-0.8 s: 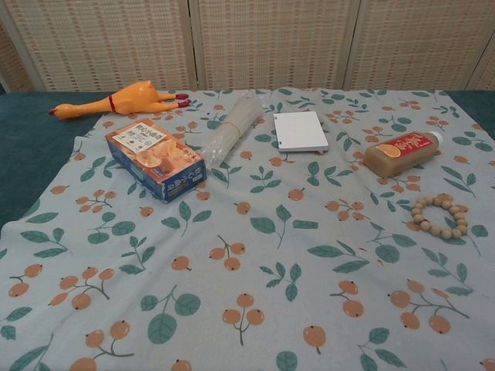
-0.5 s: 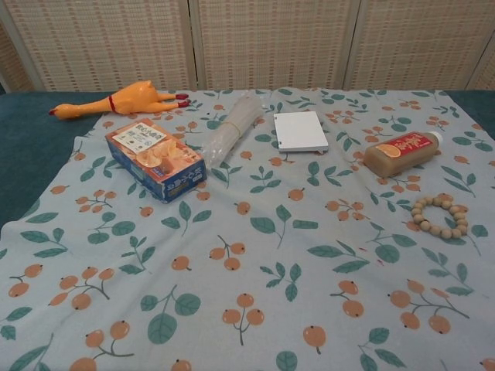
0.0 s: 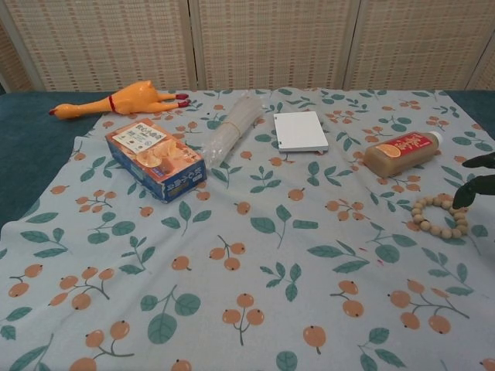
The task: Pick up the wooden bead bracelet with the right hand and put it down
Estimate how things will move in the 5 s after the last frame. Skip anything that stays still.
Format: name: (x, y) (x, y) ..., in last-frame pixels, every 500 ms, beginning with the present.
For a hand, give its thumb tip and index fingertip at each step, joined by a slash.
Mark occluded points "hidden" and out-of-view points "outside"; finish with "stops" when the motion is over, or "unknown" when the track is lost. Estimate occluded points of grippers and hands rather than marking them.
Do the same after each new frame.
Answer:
wooden bead bracelet: (439, 217) (439, 217) (448, 224) (446, 222) (436, 179) (424, 133) (405, 133) (381, 149) (363, 161) stops
black five-fingered robot hand: (493, 241)/(456, 207) (469, 246)/(440, 221) (459, 246)/(456, 235) (450, 227)/(451, 217) (430, 169)/(433, 163) (423, 111)/(419, 112) (422, 94)/(389, 113) (417, 97)/(361, 131) (406, 111)/(354, 147) (383, 139)/(365, 163) (376, 147)/(366, 167)

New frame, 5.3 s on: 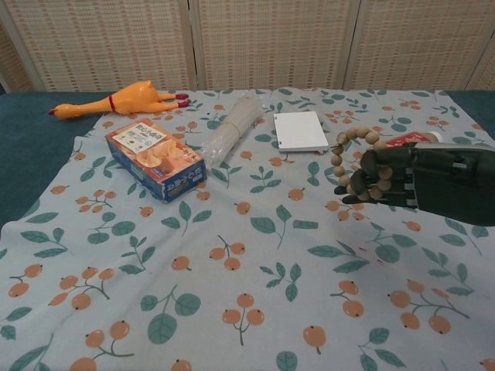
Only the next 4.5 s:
wooden bead bracelet: (361, 164) (363, 180) (368, 181) (357, 186) (339, 195) (353, 201) (398, 220) (433, 224) (414, 249) (411, 254)
black five-fingered robot hand: (372, 157)/(367, 165) (375, 172)/(354, 175) (385, 154)/(347, 168) (385, 132)/(335, 174) (366, 175)/(326, 189) (384, 194)/(348, 199) (444, 217)/(408, 227) (482, 214)/(449, 213) (475, 200)/(449, 213) outside

